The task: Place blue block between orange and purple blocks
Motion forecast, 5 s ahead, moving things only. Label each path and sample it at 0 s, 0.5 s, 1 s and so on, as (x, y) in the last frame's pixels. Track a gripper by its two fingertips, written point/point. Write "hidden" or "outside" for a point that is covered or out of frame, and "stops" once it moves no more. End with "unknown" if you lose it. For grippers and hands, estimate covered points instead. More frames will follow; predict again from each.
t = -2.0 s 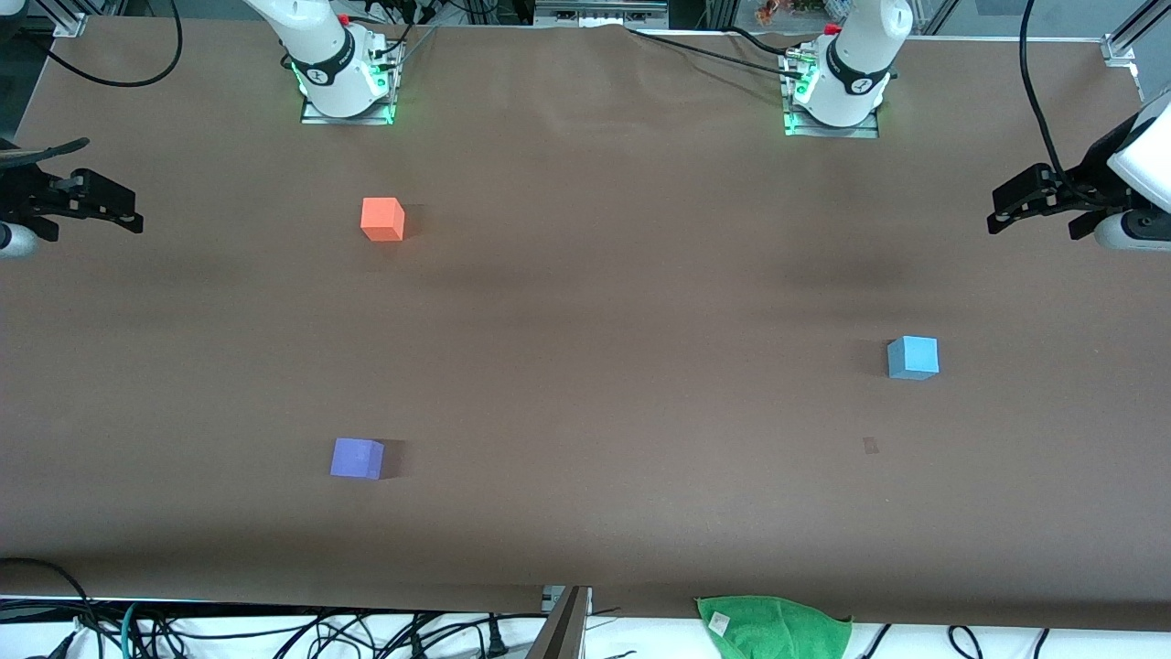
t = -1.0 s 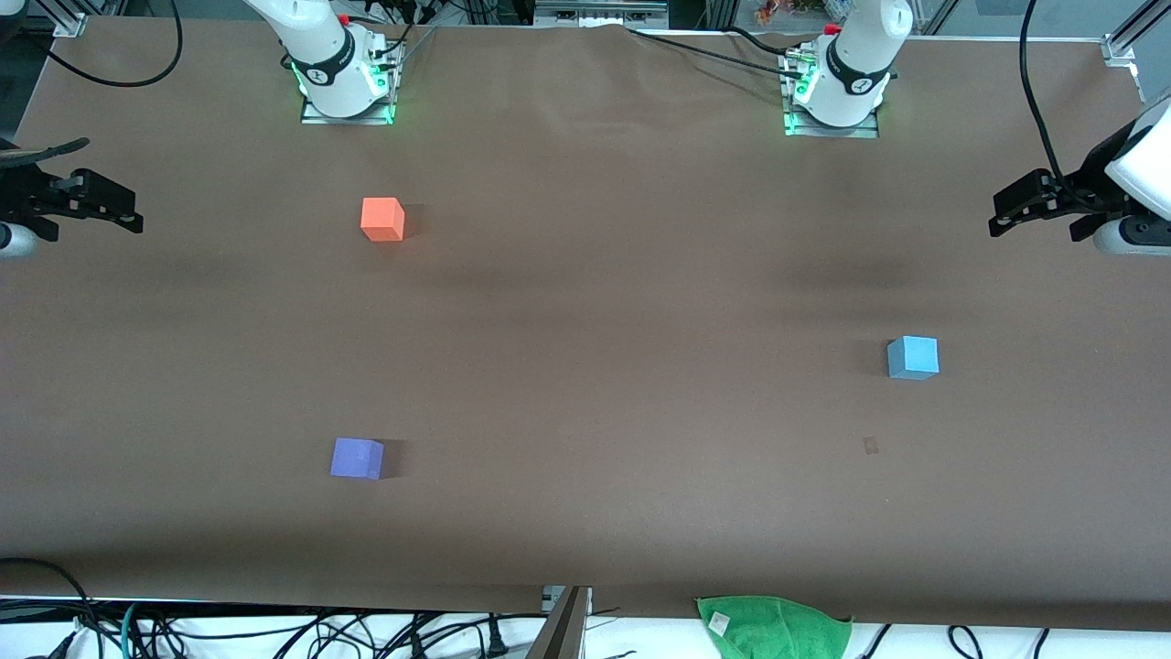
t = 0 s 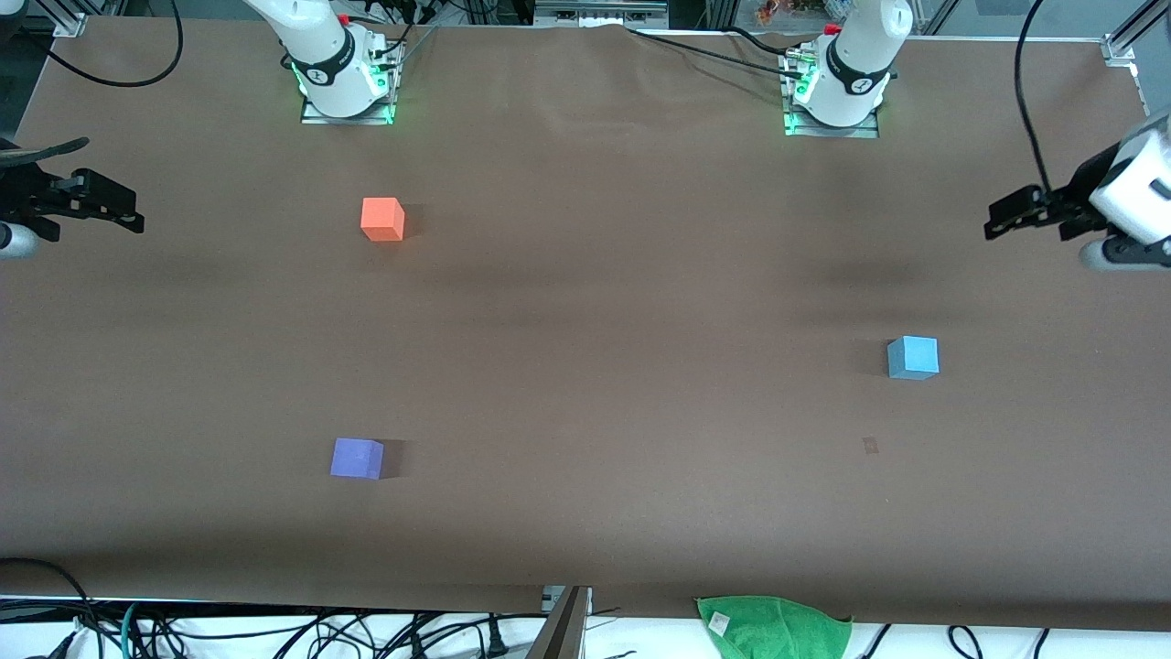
light blue block: (913, 357) (913, 357) (913, 357) (913, 357) (913, 357) (904, 356) (828, 345) hidden hidden hidden hidden
robot's left gripper: (990, 232)/(1060, 232) (953, 298)/(1013, 300) (922, 344)/(974, 352) (907, 355)/(956, 363) (896, 355)/(944, 362) (895, 361)/(924, 365) (851, 349)/(881, 349) (701, 333)/(729, 326) (602, 318)/(630, 313) (573, 304)/(601, 303) (559, 308)/(603, 307)
robot's right gripper: (61, 233)/(138, 226) (61, 233)/(138, 226) (61, 233)/(138, 226) (61, 233)/(138, 226) (62, 233)/(138, 226) (62, 233)/(138, 226) (62, 233)/(138, 226) (62, 233)/(139, 226) (66, 238)/(142, 231) (65, 243)/(141, 236) (83, 256)/(156, 248)

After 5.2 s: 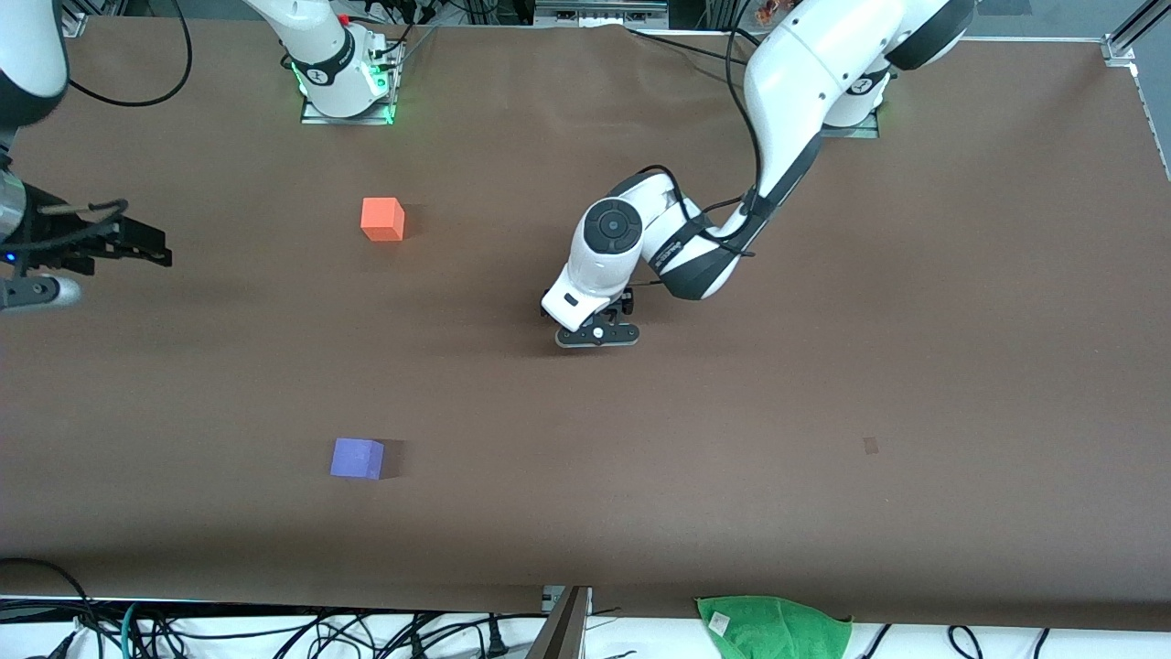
light blue block: hidden (585, 306) (585, 306) (585, 306) hidden hidden hidden hidden hidden (428, 347) (340, 342)
robot's left gripper: (558, 315)/(606, 313) (628, 318)/(684, 311) (838, 365)/(899, 355) (931, 366)/(993, 352) (955, 286)/(1021, 277) (959, 227)/(1030, 220) (975, 220)/(1050, 213) (981, 228)/(1059, 221) (966, 240)/(1044, 234) stops
robot's right gripper: (95, 267)/(166, 259) (144, 300)/(211, 294) (367, 331)/(427, 334) (508, 340)/(560, 345) (549, 325)/(598, 329) (561, 317)/(609, 319) (564, 314)/(611, 315) (570, 317)/(603, 317) (548, 333)/(578, 334) (397, 356)/(431, 356) (322, 353)/(352, 355)

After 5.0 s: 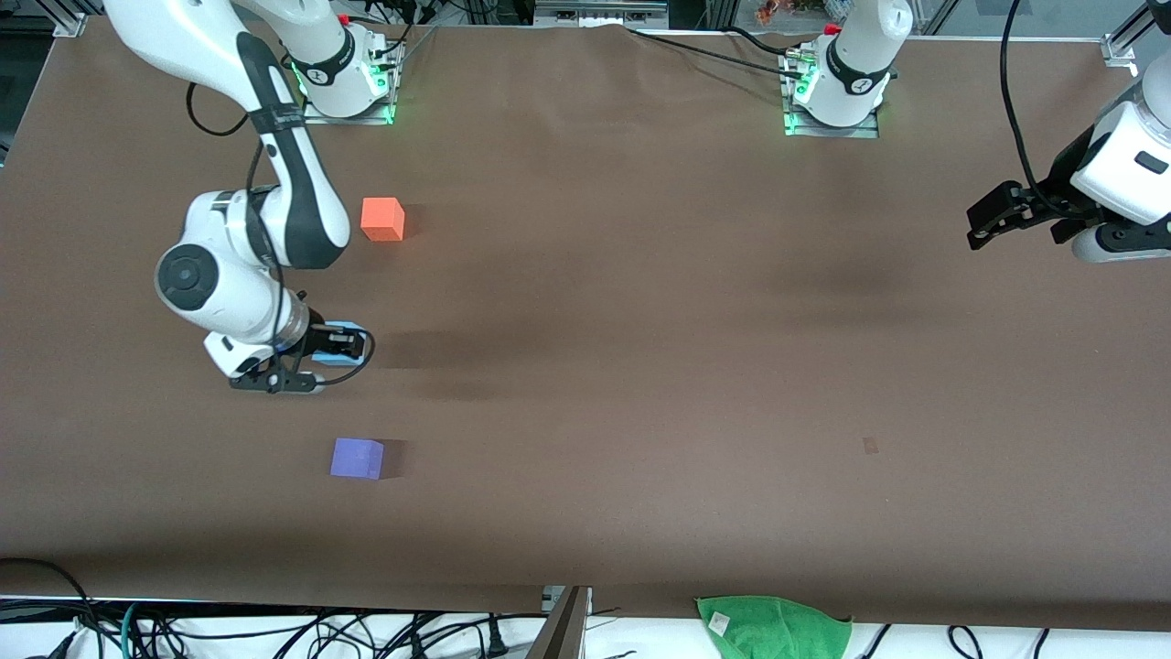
light blue block: (337, 342) (360, 333) (371, 329) stops
robot's left gripper: (975, 241)/(1051, 235) (1009, 250)/(1087, 243) (1006, 251)/(1083, 243) (1011, 251)/(1088, 242) (999, 249)/(1076, 241) (990, 246)/(1068, 239) stops
robot's right gripper: (323, 352)/(354, 354) (344, 342)/(373, 343) (356, 339)/(384, 339) (347, 341)/(389, 341) (306, 345)/(358, 346) (229, 326)/(292, 324) (159, 291)/(229, 288) (127, 264)/(200, 258) (70, 218)/(150, 213) (88, 207)/(166, 200) (87, 212)/(164, 205)

